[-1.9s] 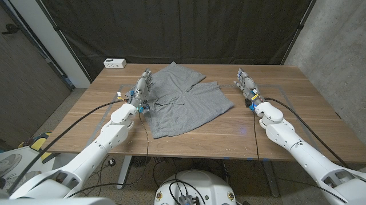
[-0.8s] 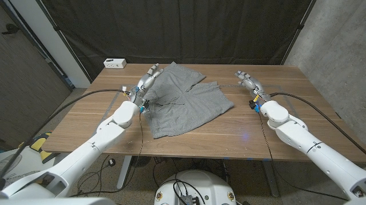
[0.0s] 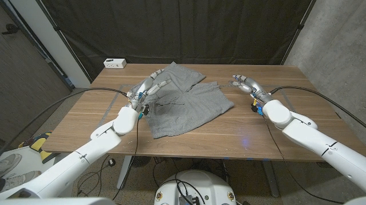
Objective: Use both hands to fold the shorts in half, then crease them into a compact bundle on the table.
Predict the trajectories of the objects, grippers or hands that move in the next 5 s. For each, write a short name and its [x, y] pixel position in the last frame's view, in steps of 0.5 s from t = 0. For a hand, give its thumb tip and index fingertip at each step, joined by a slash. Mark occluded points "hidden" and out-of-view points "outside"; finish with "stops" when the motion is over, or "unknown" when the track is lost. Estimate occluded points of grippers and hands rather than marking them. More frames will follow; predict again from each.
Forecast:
left robot hand: [170, 80]/[164, 70] [174, 88]/[166, 75] [174, 97]/[168, 83] [174, 106]/[170, 91] [174, 114]/[171, 98] [171, 122]/[170, 105] [168, 126]/[168, 111] [167, 129]/[166, 114] [167, 130]/[167, 117] [166, 130]/[167, 120] [166, 126]/[167, 122]
right robot hand: [230, 83]/[233, 77] [230, 88]/[232, 80] [230, 92]/[231, 83] [230, 96]/[231, 86] [231, 101]/[230, 90] [231, 106]/[229, 93] [232, 109]/[229, 96] [234, 112]/[230, 99] [233, 113]/[229, 100] [231, 113]/[226, 103] [229, 110]/[227, 106]

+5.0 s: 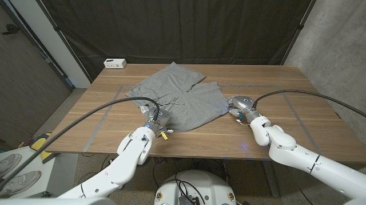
gray shorts: [180, 100] [180, 100] [179, 99] [180, 96] [182, 94] [186, 94] [189, 95] [190, 95] [190, 95] [189, 94] [187, 94]
left robot hand: [166, 126]/[167, 122] [166, 125]/[166, 121] [164, 122]/[165, 119] [164, 118]/[165, 114] [164, 112]/[165, 108] [161, 105]/[162, 101] [158, 100]/[159, 96] [154, 97]/[156, 94] [152, 94]/[154, 91] [151, 90]/[152, 87] [150, 87]/[150, 83]
right robot hand: [229, 110]/[227, 106] [227, 109]/[226, 105] [229, 107]/[228, 103] [234, 105]/[233, 101] [238, 105]/[238, 101] [241, 104]/[241, 101] [244, 103]/[243, 100] [245, 101]/[244, 97] [242, 96]/[240, 93] [234, 89]/[233, 86] [227, 83]/[226, 79]

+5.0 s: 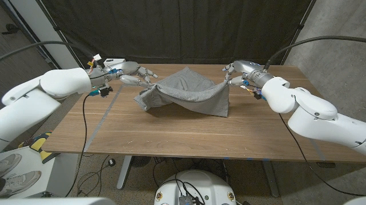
gray shorts: [187, 94] [186, 92] [185, 91] [183, 88] [182, 85] [180, 83] [177, 82] [174, 81] [172, 83] [169, 84] [168, 85]
left robot hand: [150, 87]/[150, 83] [148, 84]/[147, 81] [145, 81]/[144, 78] [143, 78]/[143, 75] [141, 75]/[141, 72] [140, 72]/[140, 69] [138, 71]/[138, 68] [134, 73]/[134, 70] [130, 77]/[130, 74] [126, 81]/[127, 79] [125, 83]/[125, 80]
right robot hand: [227, 83]/[226, 79] [223, 73]/[222, 70] [219, 65]/[218, 62] [215, 60]/[213, 56] [210, 54]/[209, 51] [207, 50]/[205, 47] [204, 48]/[202, 45] [201, 46]/[200, 43] [196, 48]/[195, 45] [192, 50]/[190, 47] [190, 53]/[188, 50]

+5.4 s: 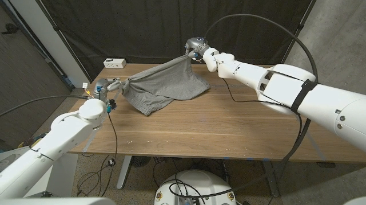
gray shorts: [166, 86] [165, 87] [164, 87] [161, 90] [158, 93] stops
left robot hand: [124, 84]/[123, 81] [124, 85]/[122, 82] [123, 85]/[120, 82] [121, 83]/[117, 81] [117, 83]/[111, 81] [118, 80]/[109, 78] [127, 76]/[113, 72] [135, 78]/[119, 69] [141, 82]/[126, 71] [143, 87]/[130, 74] [142, 91]/[131, 78]
right robot hand: [188, 55]/[187, 52] [193, 60]/[192, 57] [191, 60]/[190, 57] [188, 61]/[188, 57] [187, 59]/[186, 55] [189, 56]/[187, 53] [191, 54]/[190, 51] [189, 54]/[188, 51] [186, 57]/[185, 53] [186, 65]/[184, 60] [186, 74]/[182, 68]

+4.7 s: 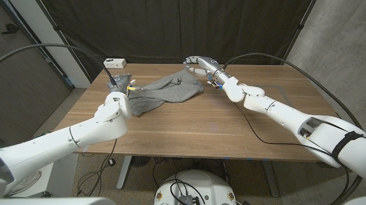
left robot hand: [143, 89]/[131, 76] [141, 92]/[131, 80] [142, 96]/[132, 85] [142, 99]/[134, 90] [142, 102]/[134, 94] [142, 104]/[136, 98] [142, 106]/[136, 101] [142, 107]/[136, 103] [141, 106]/[136, 103] [140, 104]/[137, 101] [140, 101]/[138, 98]
right robot hand: [186, 68]/[184, 63] [186, 76]/[182, 70] [185, 82]/[180, 76] [185, 87]/[180, 80] [186, 91]/[182, 85] [186, 93]/[182, 89] [186, 94]/[182, 90] [186, 94]/[183, 91] [187, 94]/[184, 91] stops

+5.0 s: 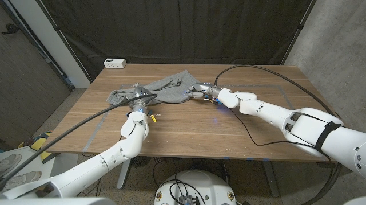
gray shorts: [156, 92] [157, 91] [159, 90] [161, 89] [163, 87] [164, 85] [165, 83] [168, 81] [171, 82] [174, 84] [176, 85]
left robot hand: [140, 101]/[138, 98] [141, 95]/[140, 92] [141, 91]/[141, 87] [140, 85]/[141, 82] [140, 78]/[142, 74] [146, 69]/[147, 66] [155, 63]/[157, 60] [164, 59]/[166, 55] [172, 59]/[174, 55] [179, 61]/[182, 57] [184, 62]/[188, 58]

